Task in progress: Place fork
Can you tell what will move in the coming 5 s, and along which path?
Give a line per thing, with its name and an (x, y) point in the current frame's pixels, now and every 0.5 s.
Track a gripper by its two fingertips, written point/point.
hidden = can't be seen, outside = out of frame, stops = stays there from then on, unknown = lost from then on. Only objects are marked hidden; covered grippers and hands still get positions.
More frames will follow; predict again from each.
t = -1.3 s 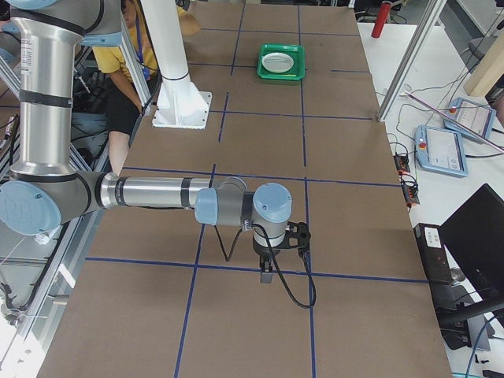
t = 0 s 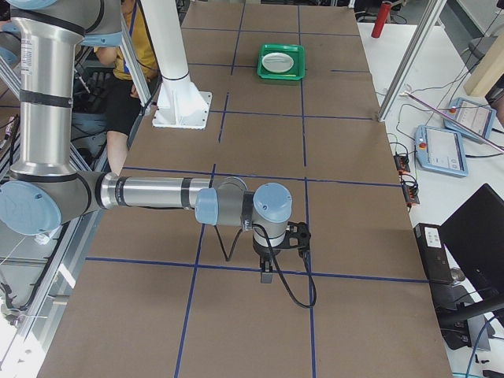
pale plastic fork: (277, 61) (277, 61) (277, 61) (277, 61) (277, 60) (277, 59) (277, 57) (280, 54) (282, 51) stops
right gripper: outside outside (284, 50)/(284, 48) (282, 59)/(282, 57) (281, 61)/(281, 60) (281, 60)/(281, 58) (281, 58)/(281, 56) (283, 55)/(283, 54) (285, 52)/(285, 51) stops

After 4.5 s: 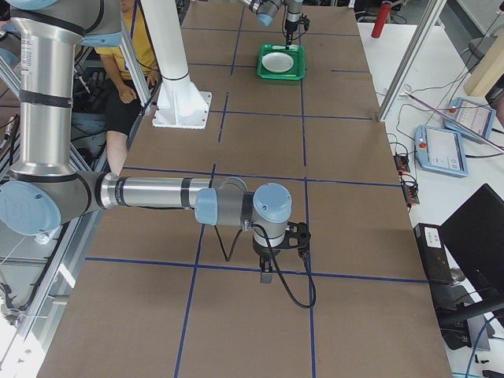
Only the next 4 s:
right gripper: (287, 50)/(287, 48) (288, 51)/(288, 49) (288, 52)/(288, 50) (295, 32)/(295, 29) (299, 18)/(299, 16) outside outside outside outside

